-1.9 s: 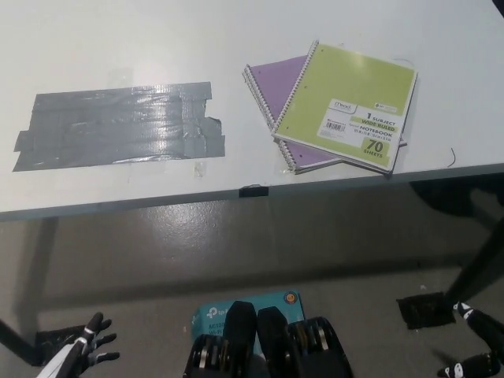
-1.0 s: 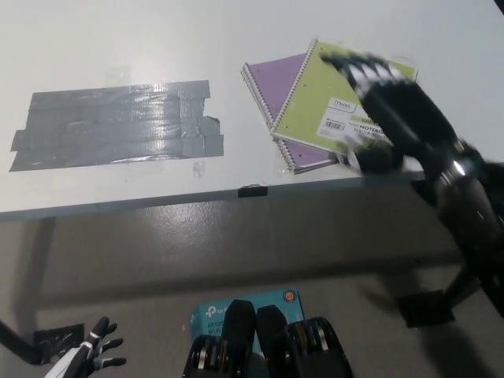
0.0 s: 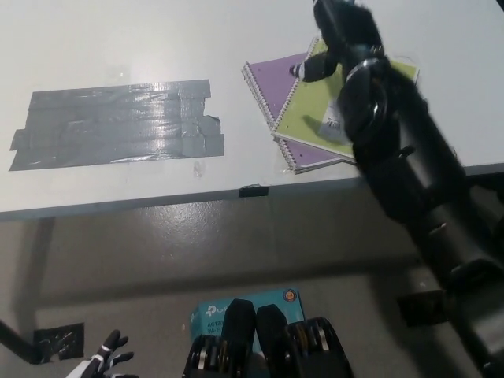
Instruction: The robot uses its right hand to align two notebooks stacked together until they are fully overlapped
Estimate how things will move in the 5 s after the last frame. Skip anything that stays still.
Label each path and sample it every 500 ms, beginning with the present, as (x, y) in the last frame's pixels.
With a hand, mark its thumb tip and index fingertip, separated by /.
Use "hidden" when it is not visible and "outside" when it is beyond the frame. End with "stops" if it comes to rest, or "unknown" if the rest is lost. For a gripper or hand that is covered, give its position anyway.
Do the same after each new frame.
green spiral notebook: (348, 103) (348, 103) (348, 103) (357, 96) (360, 94) (363, 97) (347, 106) (344, 112) (338, 112) (332, 111) (331, 109)
left robot hand: (117, 331)/(128, 339) (130, 335)/(139, 343) (134, 336)/(142, 343) (138, 338)/(145, 343) (139, 337)/(146, 343) (136, 336)/(143, 342) (135, 341)/(143, 346) (135, 341)/(143, 347) (136, 342)/(145, 347) (139, 340)/(147, 345) (141, 338)/(148, 343)
right robot hand: (291, 71)/(309, 0) (346, 115)/(369, 44) (327, 137)/(351, 65) (345, 137)/(369, 85) (350, 139)/(355, 107) (357, 150)/(351, 120) (346, 165)/(336, 133) (350, 171)/(335, 140) (356, 173)/(336, 141) (359, 172)/(335, 141) (363, 168)/(337, 139)

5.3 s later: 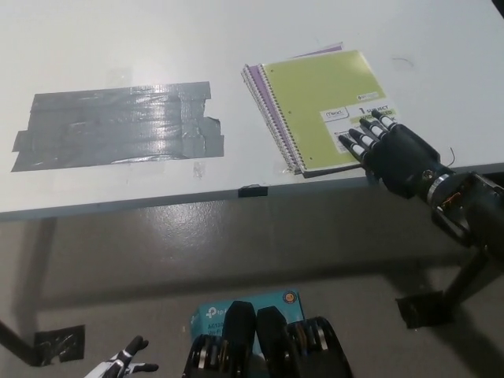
green spiral notebook: (332, 108) (327, 107) (327, 103) (323, 102) (318, 102) (318, 102) (315, 101) (317, 101) stops
left robot hand: (141, 337)/(148, 343) (144, 337)/(151, 342) (147, 337)/(153, 341) (152, 337)/(156, 341) (155, 340)/(157, 343) (157, 341)/(158, 345) (159, 352)/(158, 358) (157, 363)/(157, 369) (154, 372)/(154, 376) (151, 370)/(151, 376) (144, 361)/(146, 369)
right robot hand: (366, 166)/(340, 137) (361, 165)/(336, 136) (360, 162)/(335, 132) (355, 161)/(331, 131) (351, 161)/(325, 132) (351, 161)/(326, 132) (347, 160)/(322, 131) outside outside outside outside

